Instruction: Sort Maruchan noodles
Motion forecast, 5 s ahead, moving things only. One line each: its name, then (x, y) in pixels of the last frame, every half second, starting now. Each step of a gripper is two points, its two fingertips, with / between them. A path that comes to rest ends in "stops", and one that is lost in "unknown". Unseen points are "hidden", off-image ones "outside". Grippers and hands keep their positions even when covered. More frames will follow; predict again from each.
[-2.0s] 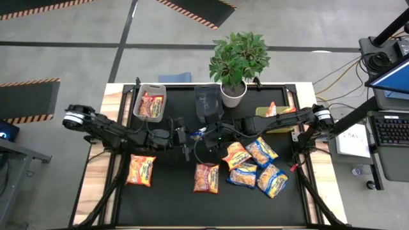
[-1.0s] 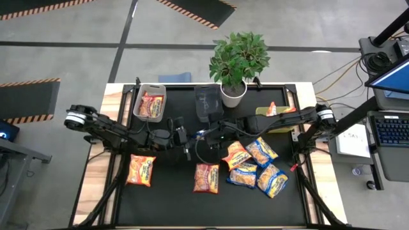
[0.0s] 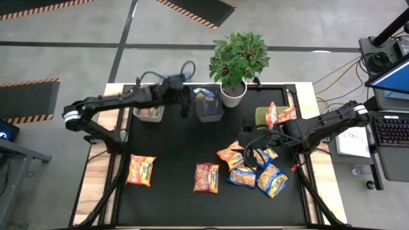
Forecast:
left gripper: (205, 98)/(204, 102) (209, 95)/(207, 98) (208, 96)/(207, 99) (208, 96)/(206, 99) (210, 95)/(205, 101) (212, 96)/(205, 105) (212, 99)/(205, 110) (213, 101)/(206, 114) (214, 118)/(209, 131) (215, 138)/(212, 151) (214, 143)/(213, 157)
right gripper: (231, 149)/(240, 161) (235, 147)/(243, 161) (243, 148)/(251, 162) (245, 148)/(252, 162) (245, 148)/(252, 162) (243, 148)/(251, 162) (240, 148)/(249, 162) (238, 148)/(247, 162) (233, 153)/(242, 166) (227, 159)/(237, 171) (223, 157)/(231, 168)

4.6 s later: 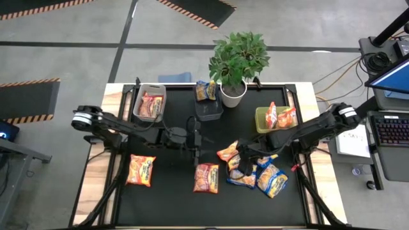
orange Maruchan noodle packet: (234, 155) (228, 154) (222, 153) (217, 151) (217, 151) (217, 151) (215, 151) (212, 151) (211, 151) (212, 149) (214, 148)
left gripper: (215, 142)/(213, 155) (214, 143)/(213, 157) (213, 144)/(212, 159) (213, 145)/(212, 161) (212, 147)/(211, 161) (212, 148)/(210, 161) (211, 149)/(209, 160) (208, 149)/(207, 159) (207, 149)/(205, 158) stops
right gripper: (226, 160)/(236, 172) (223, 156)/(230, 167) (219, 151)/(225, 163) (216, 146)/(219, 158) (218, 143)/(223, 156) (221, 140)/(227, 153) (220, 138)/(227, 151) (215, 139)/(222, 152) (213, 139)/(220, 152) (216, 138)/(224, 151) (220, 138)/(227, 150)

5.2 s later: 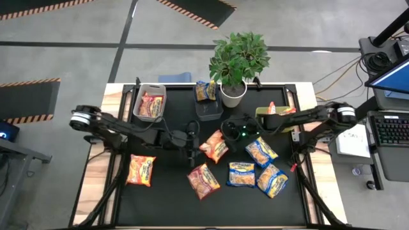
orange Maruchan noodle packet: (214, 147) (216, 146) (217, 146) (217, 146) (218, 146) (217, 145) (216, 143) (216, 141) (226, 131) (254, 118) (270, 118)
left gripper: (205, 149)/(204, 155) (204, 149)/(203, 154) (206, 149)/(204, 153) (209, 148)/(207, 152) (209, 148)/(208, 152) (208, 147)/(207, 151) (202, 141)/(201, 144) (195, 135)/(196, 138) (191, 129)/(192, 131) stops
right gripper: (221, 137)/(228, 149) (227, 132)/(233, 145) (228, 130)/(234, 142) (221, 131)/(228, 144) (217, 133)/(223, 144) (217, 136)/(221, 142) (218, 135)/(221, 140) (218, 134)/(222, 139) (228, 127)/(231, 132) (250, 118)/(252, 122) (262, 118)/(265, 123)

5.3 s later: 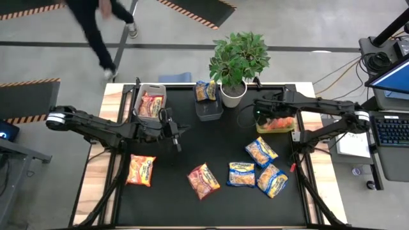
blue Maruchan noodle packet: (261, 152) (261, 152) (261, 152) (261, 152) (261, 152) (261, 152) (261, 152) (260, 153) (240, 149) (222, 144) (219, 143)
left gripper: (190, 126)/(191, 128) (190, 126)/(191, 128) (190, 126)/(191, 128) (190, 126)/(191, 128) (192, 128)/(193, 130) (197, 127)/(197, 130) (198, 130)/(199, 132) (198, 130)/(199, 132) (198, 130)/(199, 132) (199, 132)/(200, 134) (206, 139)/(206, 142)
right gripper: (262, 118)/(265, 124) (254, 112)/(257, 127) (246, 112)/(249, 126) (248, 111)/(251, 125) (249, 123)/(252, 136) (248, 142)/(256, 153) (250, 146)/(259, 155) (253, 149)/(261, 157) (242, 145)/(247, 154) (232, 141)/(235, 151) (229, 138)/(232, 149)

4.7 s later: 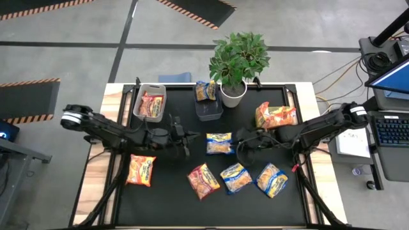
left gripper: (200, 133)/(201, 135) (210, 143)/(210, 146) (212, 149)/(210, 152) (211, 149)/(210, 152) (211, 149)/(210, 152) (211, 149)/(209, 152) (209, 147)/(208, 150) (206, 138)/(206, 143) (204, 135)/(204, 143) (206, 135)/(206, 144) (210, 138)/(210, 145)
right gripper: (231, 140)/(233, 149) (228, 137)/(231, 149) (227, 138)/(231, 151) (224, 137)/(228, 153) (218, 137)/(222, 151) (214, 139)/(218, 150) (214, 141)/(216, 146) (216, 140)/(217, 144) (219, 140)/(220, 143) (220, 139)/(221, 144) (222, 138)/(222, 145)

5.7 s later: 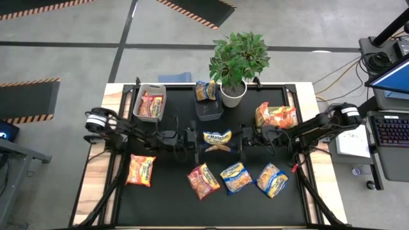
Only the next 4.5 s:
blue Maruchan noodle packet: (217, 141) (210, 113) (208, 98) (209, 95) (209, 96) (208, 97) (208, 98) (209, 102) stops
left gripper: (216, 142)/(216, 146) (211, 115)/(210, 119) (210, 101)/(208, 105) (211, 99)/(208, 103) (210, 100)/(207, 103) (210, 101)/(206, 104) (210, 101)/(206, 105) (213, 100)/(205, 106) (214, 100)/(204, 107) (213, 97)/(205, 106)
right gripper: (223, 137)/(224, 148) (235, 119)/(231, 129) (239, 114)/(232, 123) (238, 115)/(231, 124) (237, 115)/(231, 124) stops

